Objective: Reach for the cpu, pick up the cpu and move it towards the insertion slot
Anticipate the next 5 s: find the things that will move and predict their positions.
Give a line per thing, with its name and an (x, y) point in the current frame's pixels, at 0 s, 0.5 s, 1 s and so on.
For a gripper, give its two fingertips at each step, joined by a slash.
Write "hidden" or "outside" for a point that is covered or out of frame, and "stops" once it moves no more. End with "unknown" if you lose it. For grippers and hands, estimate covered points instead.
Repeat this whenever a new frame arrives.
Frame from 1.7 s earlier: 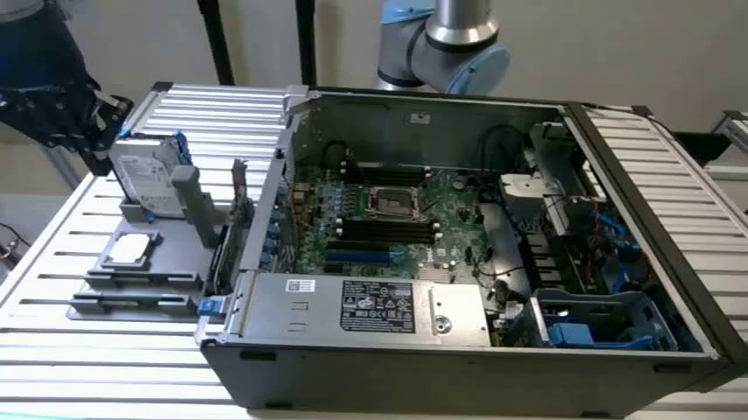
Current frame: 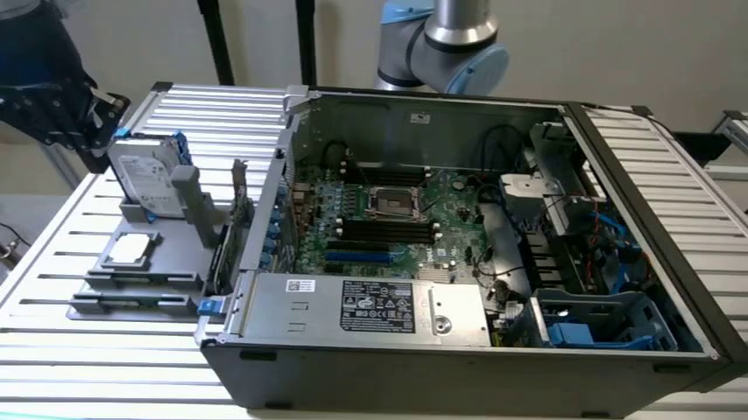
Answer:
gripper: (103, 170)/(103, 170) (92, 166)/(91, 166) (89, 166)/(88, 166) (90, 166)/(87, 166) (100, 166)/(75, 165) (108, 165)/(65, 164) (114, 168)/(62, 166) (117, 173)/(66, 172) (123, 178)/(65, 176) (125, 183)/(69, 182) (127, 189)/(72, 188)

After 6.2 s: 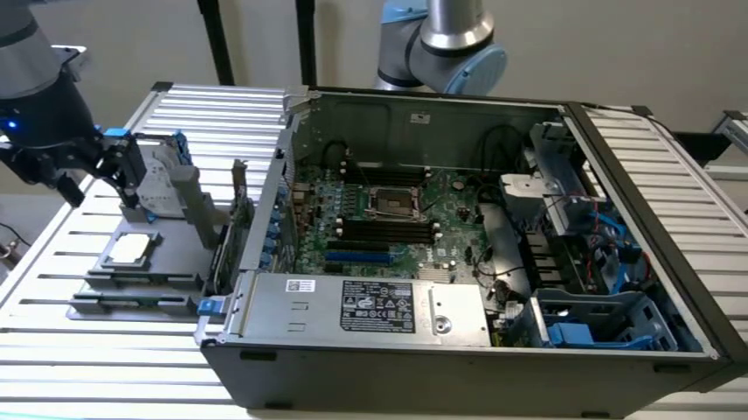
gripper: (133, 204)/(79, 203) (135, 209)/(82, 208) (137, 215)/(85, 214) (139, 221)/(87, 220) (141, 227)/(90, 226) (143, 232)/(92, 231) (145, 237)/(95, 236) (147, 241)/(98, 240) (150, 244)/(102, 243) stops

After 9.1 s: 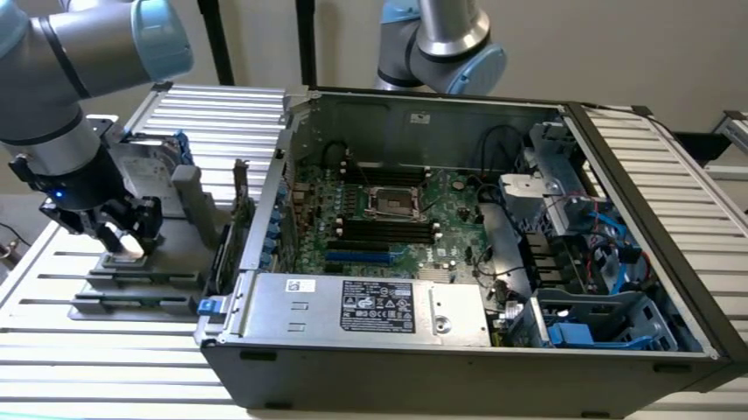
square silver cpu: (131, 247) (124, 237) (118, 227) (111, 216) (112, 203) (114, 191) (116, 178) (118, 166) (129, 151) (143, 140) (158, 134)
gripper: (148, 248)/(116, 247) (144, 240)/(110, 239) (138, 230)/(103, 229) (134, 219)/(97, 218) (131, 208)/(93, 207) (130, 195)/(89, 195) (132, 182)/(90, 182) (144, 168)/(101, 168) (157, 155)/(113, 154) (173, 144)/(127, 143) (190, 136)/(145, 134)

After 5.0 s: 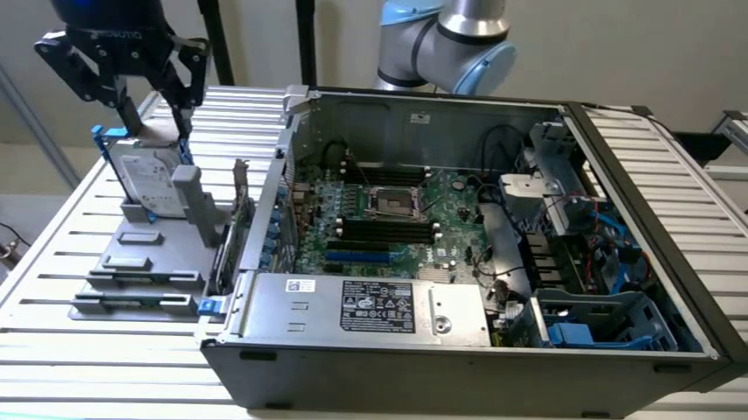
square silver cpu: (158, 134) (177, 129) (198, 125) (219, 124) (241, 124) (263, 124) (286, 124) (309, 124) (330, 124) (349, 123) (361, 122)
gripper: (190, 136)/(145, 134) (210, 132)/(164, 129) (231, 130)/(185, 127) (253, 129)/(208, 127) (275, 129)/(230, 127) (297, 130)/(253, 128) (318, 131)/(275, 129) (340, 131)/(298, 129) (361, 131)/(319, 129) (382, 131)/(341, 129) (397, 129)/(358, 127)

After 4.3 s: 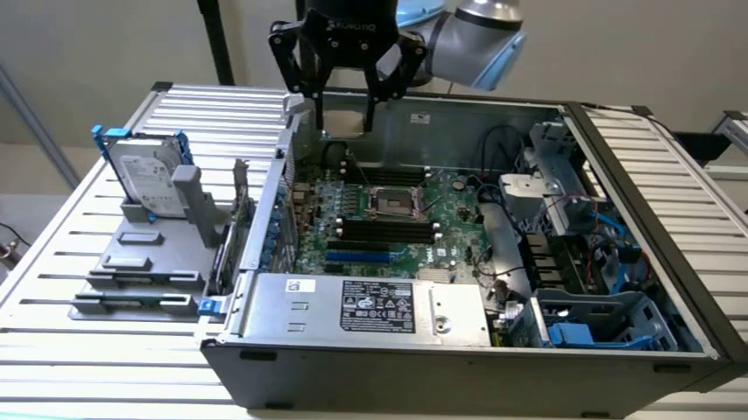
square silver cpu: (344, 124) (356, 123) (368, 122) (381, 121) (392, 121) (401, 124) (405, 124) (409, 124) (409, 121) (410, 118) (412, 115)
gripper: (373, 131)/(332, 129) (392, 130)/(352, 128) (401, 127)/(364, 125) (407, 125)/(371, 123) (413, 125)/(379, 123) (422, 128)/(388, 126) (427, 128)/(393, 126) (429, 128)/(396, 125) (430, 127)/(397, 124) (430, 121)/(397, 118) (432, 118)/(400, 115)

